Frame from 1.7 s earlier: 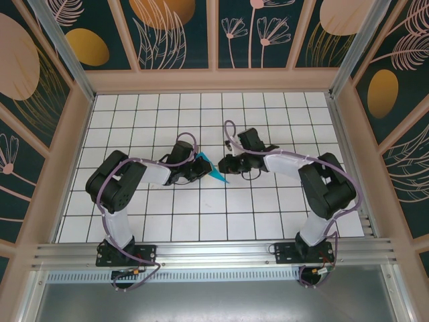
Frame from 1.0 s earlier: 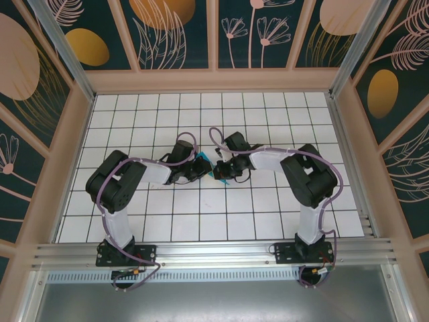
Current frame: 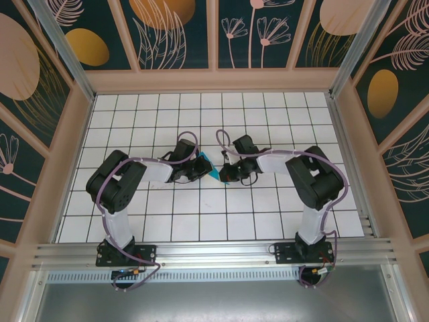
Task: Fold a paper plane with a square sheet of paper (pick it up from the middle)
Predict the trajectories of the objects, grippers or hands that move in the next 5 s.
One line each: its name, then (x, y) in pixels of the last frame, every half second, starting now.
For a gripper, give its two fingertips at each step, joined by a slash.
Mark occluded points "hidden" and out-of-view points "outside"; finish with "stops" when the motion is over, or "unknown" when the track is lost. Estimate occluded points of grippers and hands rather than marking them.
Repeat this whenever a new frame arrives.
robot's left gripper: (209, 170)/(211, 169) (209, 170)/(211, 169) (209, 170)/(211, 169) (209, 169)/(211, 168) (204, 159)/(207, 158) (201, 161)/(203, 160) (198, 161)/(200, 161) (194, 158)/(196, 157) (212, 159)/(213, 158) (211, 170)/(212, 170) (203, 165)/(203, 164)

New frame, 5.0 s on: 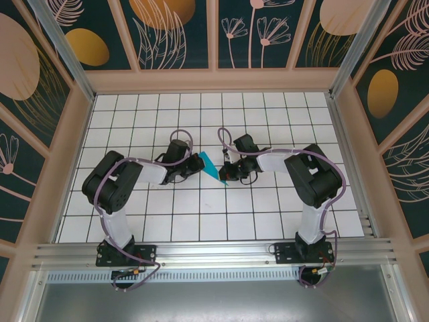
robot's left gripper: (202, 164)/(203, 164) (189, 158)/(189, 158) (183, 147)/(184, 146) (203, 164)/(204, 163) (202, 163)/(203, 163) (202, 163)/(203, 163) (202, 163)/(203, 163) (202, 163)/(203, 162) (199, 150)/(205, 148) (209, 155)/(221, 151) (205, 161)/(216, 158)
robot's right gripper: (221, 180)/(221, 180) (221, 180)/(221, 180) (221, 180)/(221, 180) (221, 179)/(221, 179) (217, 170)/(217, 170) (210, 171)/(211, 171) (218, 178)/(218, 178) (230, 187)/(230, 187) (232, 156)/(240, 156) (245, 153)/(259, 154) (246, 149)/(261, 151)

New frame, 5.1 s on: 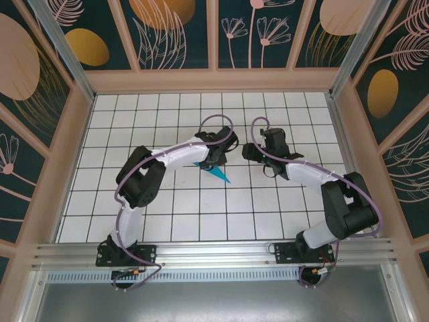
blue folded paper: (209, 166) (209, 168) (209, 168) (222, 161) (235, 154) (236, 158) (235, 158) (232, 160) stops
robot's left gripper: (205, 163)/(216, 160) (202, 164)/(208, 162) (203, 164)/(204, 164) (218, 140)/(219, 140) (230, 144)/(230, 144) (227, 155)/(227, 155) (225, 156)/(226, 156) (223, 159)/(224, 159) stops
robot's right gripper: (246, 149)/(261, 151) (247, 152)/(261, 154) (247, 152)/(261, 155) (256, 148)/(268, 153) (253, 144)/(261, 149) (238, 150)/(243, 153) (234, 154)/(241, 156) (234, 155)/(242, 158) (233, 152)/(240, 154) (230, 156)/(237, 158) (230, 160)/(236, 161)

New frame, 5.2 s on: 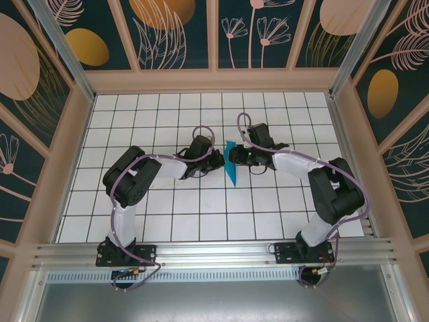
robot's left gripper: (223, 161)/(223, 161) (223, 160)/(223, 160) (223, 160)/(224, 160) (223, 160)/(224, 160) (223, 160)/(224, 160) (224, 161)/(224, 161) (224, 161)/(224, 161) (224, 161)/(224, 161) (208, 152)/(218, 148) (190, 157)/(208, 148) (188, 156)/(207, 147)
robot's right gripper: (230, 157)/(236, 158) (230, 160)/(235, 161) (231, 164)/(239, 165) (229, 166)/(238, 167) (228, 174)/(236, 176) (229, 171)/(237, 173) (230, 169)/(239, 170) (236, 168)/(239, 169) (241, 165)/(242, 165) stops

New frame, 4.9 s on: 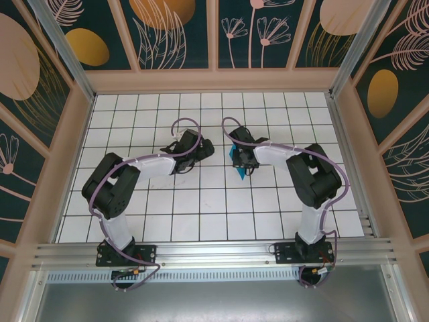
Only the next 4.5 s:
blue folded paper: (238, 158) (234, 151) (228, 139) stops
robot's left gripper: (188, 156)/(207, 147) (182, 154)/(200, 144) (170, 156)/(188, 144) (171, 156)/(189, 145) (165, 142)/(185, 131) (115, 138)/(137, 125) (104, 159)/(127, 149) (115, 148)/(139, 145) stops
robot's right gripper: (241, 162)/(243, 162) (241, 158)/(242, 158) (229, 142)/(230, 142) (229, 142)/(232, 143) (225, 126)/(238, 128) (280, 116)/(303, 125) (304, 147)/(325, 157) (292, 144)/(314, 149) stops

